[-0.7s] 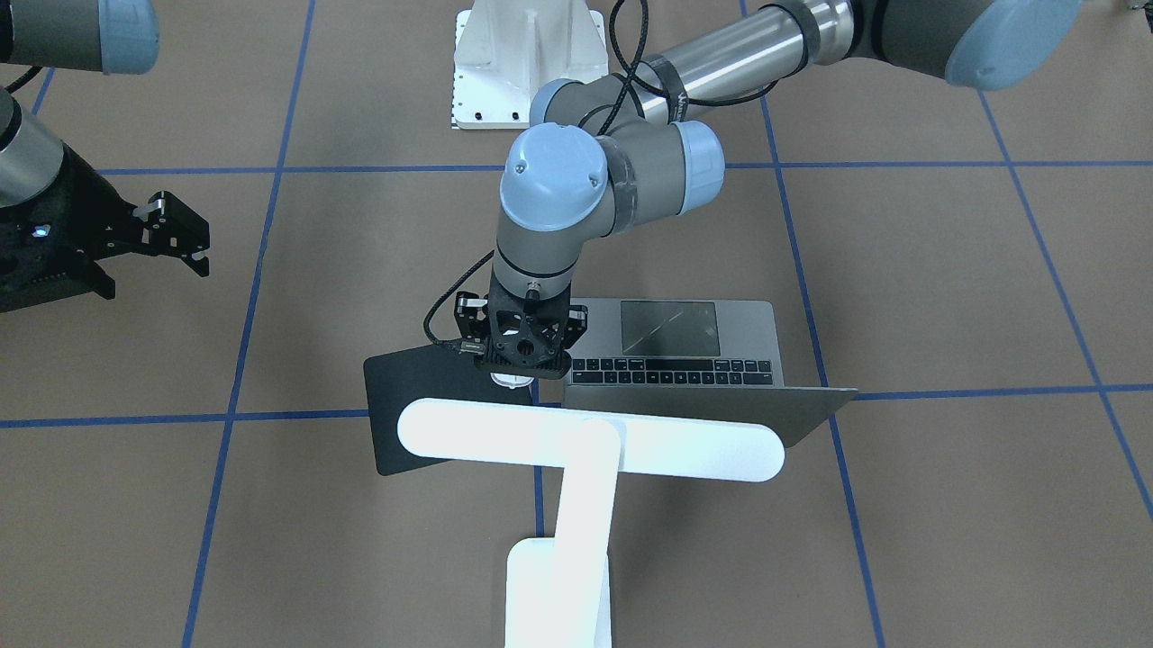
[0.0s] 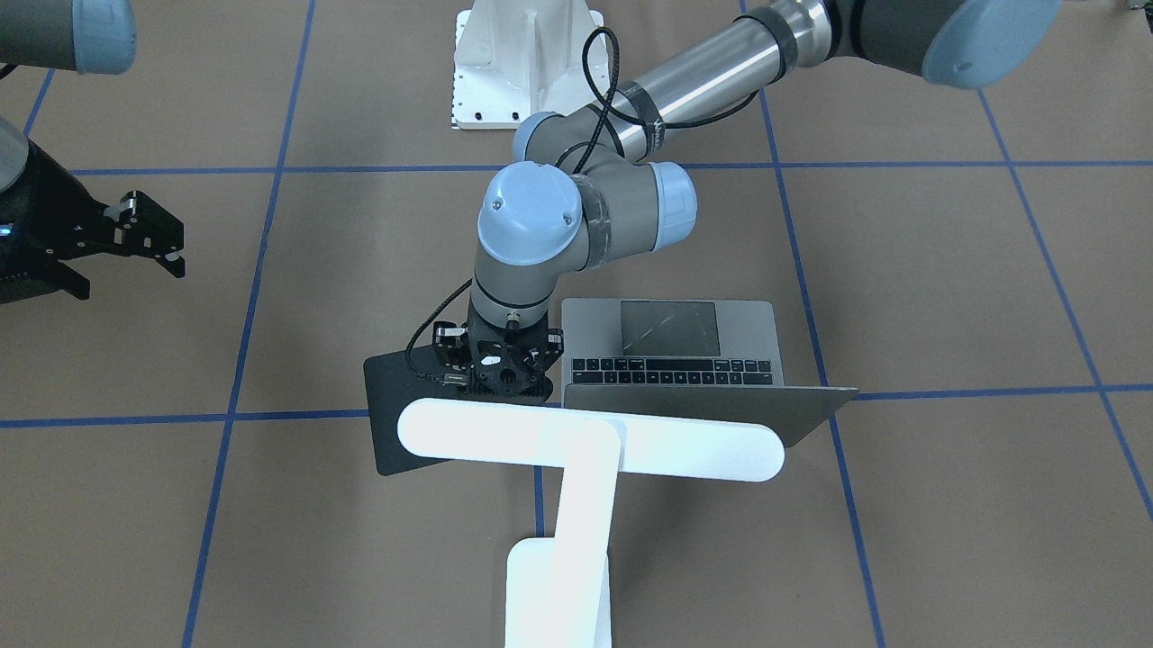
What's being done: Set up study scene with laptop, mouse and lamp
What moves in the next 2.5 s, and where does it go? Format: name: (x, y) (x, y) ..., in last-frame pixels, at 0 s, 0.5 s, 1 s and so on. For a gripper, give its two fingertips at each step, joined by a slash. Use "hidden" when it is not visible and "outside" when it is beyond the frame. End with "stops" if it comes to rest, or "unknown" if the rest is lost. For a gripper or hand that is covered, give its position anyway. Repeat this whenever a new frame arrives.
robot's left gripper: (514, 379)/(469, 377) (522, 384)/(458, 382) (550, 358)/(482, 353) (658, 289)/(590, 277) (890, 298)/(817, 274) outside/(1142, 288)
robot's right gripper: (177, 270)/(88, 290) (173, 270)/(84, 290) (159, 266)/(70, 287) (23, 272)/outside outside outside

